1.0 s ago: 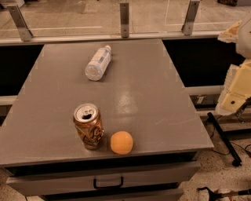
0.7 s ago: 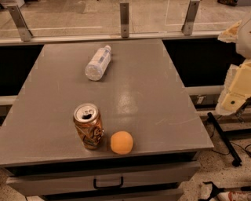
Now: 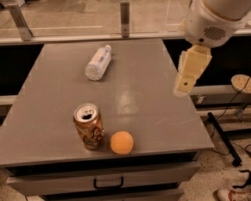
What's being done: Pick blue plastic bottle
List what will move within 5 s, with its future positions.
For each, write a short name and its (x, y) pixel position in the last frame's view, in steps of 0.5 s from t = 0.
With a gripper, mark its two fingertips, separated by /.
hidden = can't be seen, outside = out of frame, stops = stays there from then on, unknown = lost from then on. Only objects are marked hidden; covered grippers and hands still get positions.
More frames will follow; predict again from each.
robot gripper: (180, 94)/(178, 30) (151, 90)/(151, 27) (122, 86)/(123, 25) (125, 88)/(120, 28) (127, 84)/(115, 26) (125, 76)/(103, 21) (122, 68)/(90, 17) (120, 61)/(81, 14) (118, 57)/(75, 12) (116, 54)/(67, 18) (121, 51)/(72, 20)

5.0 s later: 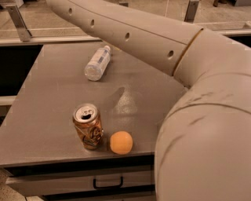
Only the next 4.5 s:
clear plastic bottle with blue label: (98, 63) (98, 63) (98, 63) (98, 63) (98, 63) (98, 63) (98, 63) (99, 62) (101, 60) (102, 46)
robot gripper: (121, 51)/(72, 20) (122, 50)/(74, 23) (123, 50)/(75, 26) (123, 51)/(75, 31) (120, 54)/(72, 41) (118, 56)/(70, 47) (114, 60)/(78, 53) (111, 62)/(89, 57) (112, 60)/(93, 55) (113, 47)/(95, 42)

